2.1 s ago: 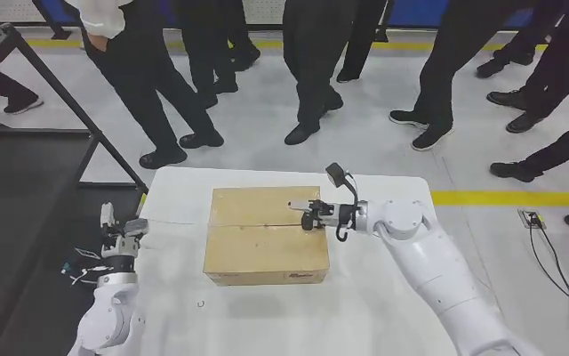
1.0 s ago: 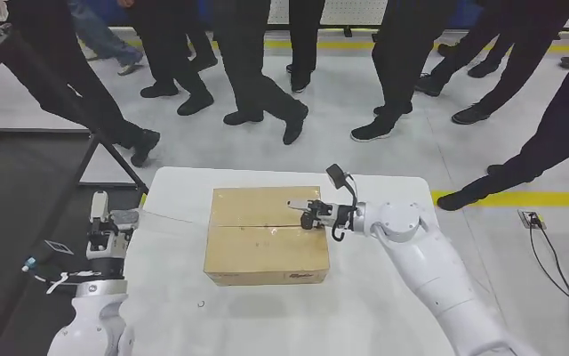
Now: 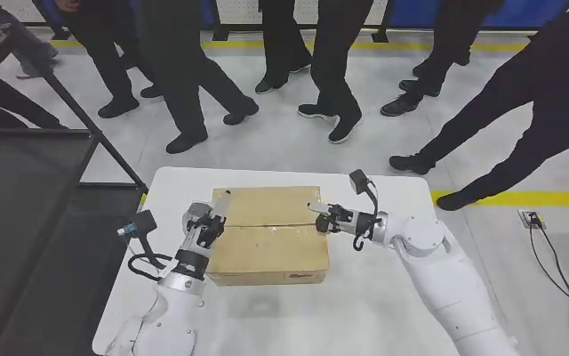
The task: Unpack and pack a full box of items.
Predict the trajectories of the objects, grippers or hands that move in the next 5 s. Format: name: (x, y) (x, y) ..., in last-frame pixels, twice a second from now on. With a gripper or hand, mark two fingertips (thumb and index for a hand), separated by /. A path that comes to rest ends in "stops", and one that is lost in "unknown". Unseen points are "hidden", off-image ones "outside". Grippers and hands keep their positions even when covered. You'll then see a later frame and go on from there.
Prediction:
clear tape strip: (212, 222) (242, 224) (255, 223) (248, 221) (243, 220) (239, 219) (240, 220) (248, 216) (262, 210) (276, 204) (277, 195)
hand of person in white trousers on the left: outside outside outside outside outside (510, 24)/(508, 32) (479, 25)/(476, 33) (443, 23)/(441, 32) (405, 19)/(403, 28) (366, 16)/(365, 25) (343, 23)/(342, 32)
robot's left gripper: (203, 207)/(229, 192) (235, 206)/(273, 197) (250, 204)/(292, 196) (241, 199)/(281, 190) (241, 200)/(280, 191) (223, 188)/(256, 183) (221, 192)/(249, 185) (236, 181)/(241, 162) (254, 173)/(245, 149) (257, 173)/(247, 149) (241, 170)/(227, 142)
robot's right gripper: (309, 203)/(319, 221) (319, 206)/(327, 224) (326, 208)/(332, 227) (318, 209)/(325, 223) (318, 195)/(327, 206) (326, 193)/(331, 198) (319, 204)/(327, 201) (289, 231)/(310, 203) (274, 251)/(299, 208) (272, 241)/(296, 207) (287, 224)/(287, 224)

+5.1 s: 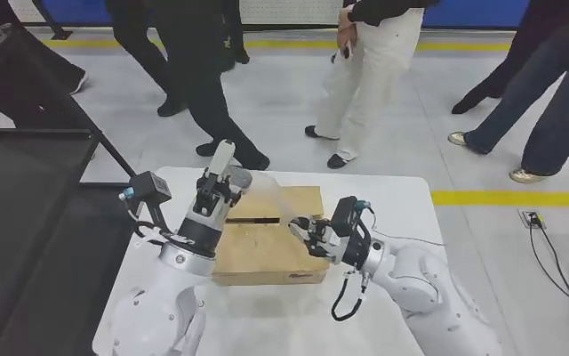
clear tape strip: (277, 194) (268, 190) (263, 185) (265, 188) (265, 188) (261, 168) (257, 150) (253, 140) (253, 131) (258, 136) (263, 141)
hand of person in white trousers on the left: (340, 24)/(339, 33) (306, 18)/(306, 27) (277, 14)/(278, 22) (258, 21)/(257, 33) (241, 35)/(237, 50) (225, 34)/(222, 49) (209, 33)/(207, 48) (199, 29)/(196, 45) (187, 27)/(185, 43) (163, 32)/(162, 48) (139, 36)/(139, 53)
robot's left gripper: (238, 171)/(226, 142) (213, 186)/(223, 160) (188, 210)/(198, 188) (181, 235)/(199, 213) (167, 239)/(163, 212) (179, 235)/(180, 211) (219, 234)/(218, 217) (223, 233)/(221, 216) (233, 220)/(226, 204) (233, 208)/(227, 200) (211, 201)/(211, 201)
robot's right gripper: (288, 224)/(288, 224) (301, 214)/(301, 213) (301, 191)/(301, 190) (302, 180)/(302, 180) (296, 180)/(297, 180) (280, 164)/(281, 163) (271, 138)/(271, 138) (275, 131)/(275, 131) (274, 115)/(274, 115) (286, 106)/(286, 107) (315, 128)/(315, 128)

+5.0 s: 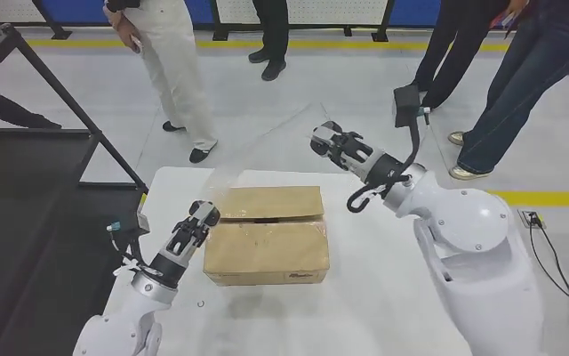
clear tape strip: (263, 141) (260, 166) (256, 191) (252, 203) (250, 211) (253, 213) (255, 215) stops
hand of person in white trousers on the left: (139, 36)/(139, 53) (130, 33)/(130, 48) (122, 30)/(122, 44) (115, 27)/(115, 41) (108, 24)/(108, 39) (100, 24)/(102, 39) (92, 25)/(95, 39) (71, 22)/(75, 36) outside outside outside
robot's left gripper: (211, 201)/(211, 201) (191, 219)/(191, 219) (194, 219)/(194, 219) (186, 219)/(187, 219) (182, 213)/(182, 213) (190, 215)/(190, 215) (194, 218)/(194, 218) (197, 218)/(197, 217) (195, 214)/(195, 214) (193, 214)/(193, 213) (196, 217)/(196, 216)
robot's right gripper: (315, 128)/(315, 128) (324, 183)/(325, 183) (321, 195)/(321, 196) (306, 219)/(306, 219) (314, 229)/(314, 230) (315, 228)/(315, 229) (303, 226)/(303, 226) (305, 219)/(305, 219) stops

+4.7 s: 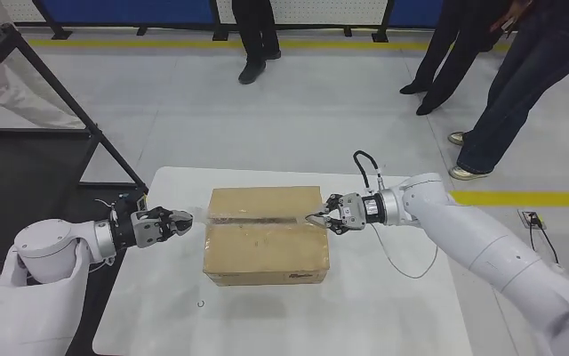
robot's left gripper: (194, 216)/(194, 215) (194, 217)/(194, 216) (195, 221)/(195, 221) (195, 229)/(194, 211) (189, 229)/(188, 206) (184, 228)/(182, 205) (171, 217)/(164, 191) (172, 223)/(160, 178) (207, 213)/(197, 171) (220, 211)/(221, 191) (223, 205)/(223, 204)

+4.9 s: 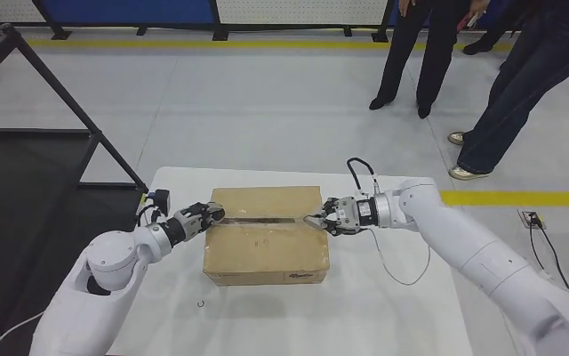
robot's left gripper: (223, 205)/(223, 204) (223, 204)/(223, 204) (226, 207)/(226, 207) (229, 211)/(229, 211) (231, 212)/(231, 212) stops
robot's right gripper: (303, 219)/(303, 220) (308, 217)/(308, 217) (308, 214)/(308, 215) (311, 214)/(311, 215) (313, 215)/(314, 220) (315, 210)/(316, 225) (316, 205)/(317, 228) (320, 202)/(321, 228) (323, 200)/(324, 230) (328, 197)/(329, 230) (337, 191)/(336, 224)

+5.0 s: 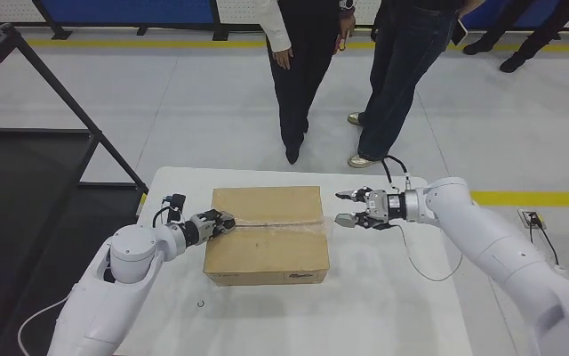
robot's right gripper: (337, 191)/(336, 224) (340, 171)/(340, 227) (315, 172)/(317, 226) (303, 213)/(303, 216) (305, 211)/(305, 211) (323, 191)/(326, 236) (330, 202)/(349, 245) (338, 212)/(361, 250) (331, 226)/(355, 235) (323, 230)/(336, 231) (327, 221)/(328, 221)

